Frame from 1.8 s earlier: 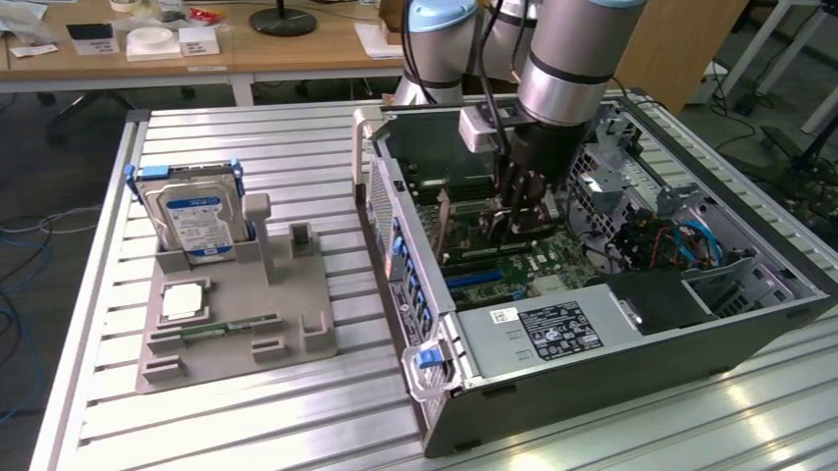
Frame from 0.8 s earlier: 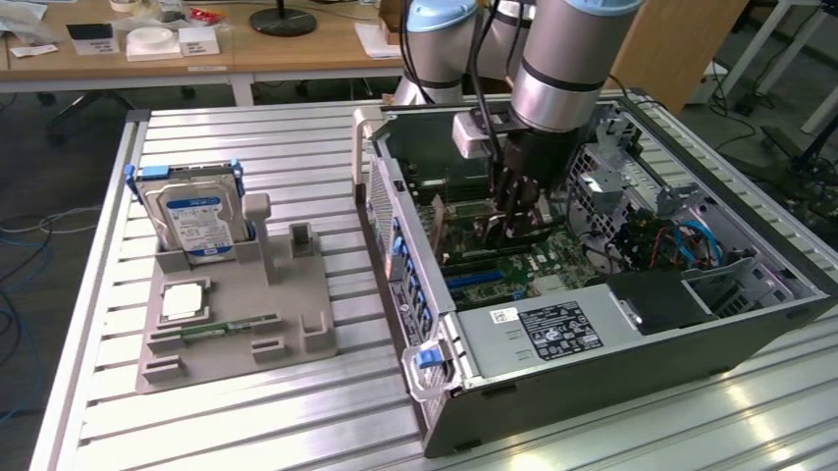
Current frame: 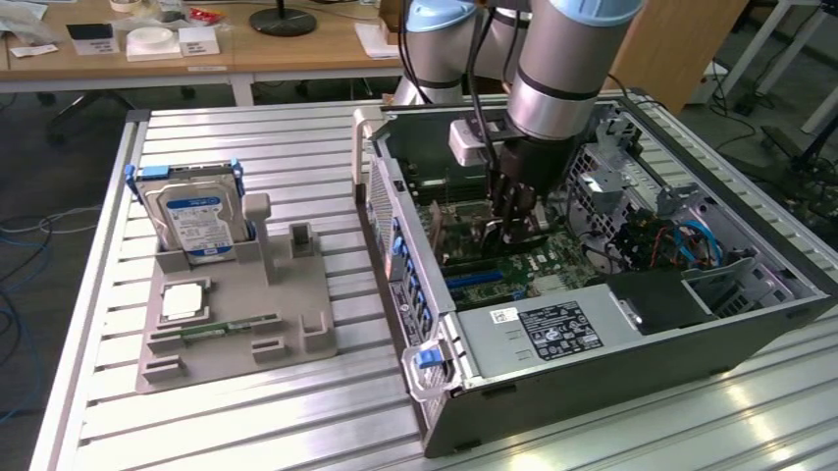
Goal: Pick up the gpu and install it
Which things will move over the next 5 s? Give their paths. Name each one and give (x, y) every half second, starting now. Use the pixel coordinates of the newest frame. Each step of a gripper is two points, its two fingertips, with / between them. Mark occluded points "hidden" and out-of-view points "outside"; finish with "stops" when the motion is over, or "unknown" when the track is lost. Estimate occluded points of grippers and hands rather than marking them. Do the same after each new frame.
graphics card: (488, 237) (487, 240) (485, 243) (484, 246) (481, 248) (479, 251) (478, 253) stops
gripper: (495, 238)/(501, 249) (496, 242)/(501, 253) (493, 245)/(498, 256) (490, 249)/(496, 260) (486, 252)/(492, 263) (486, 256)/(491, 267) (483, 258)/(488, 269) (482, 259)/(487, 270) stops

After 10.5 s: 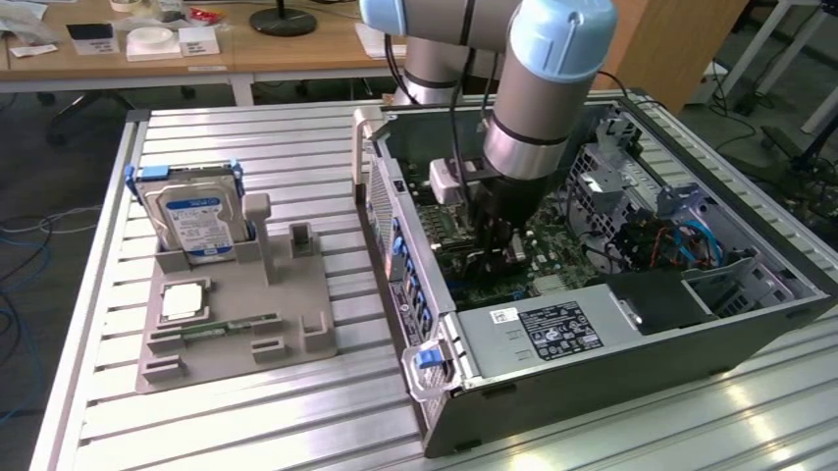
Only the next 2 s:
gripper: (478, 262)/(484, 277) (481, 250)/(488, 266) (485, 241)/(492, 257) (486, 245)/(490, 252) (488, 249)/(488, 249)

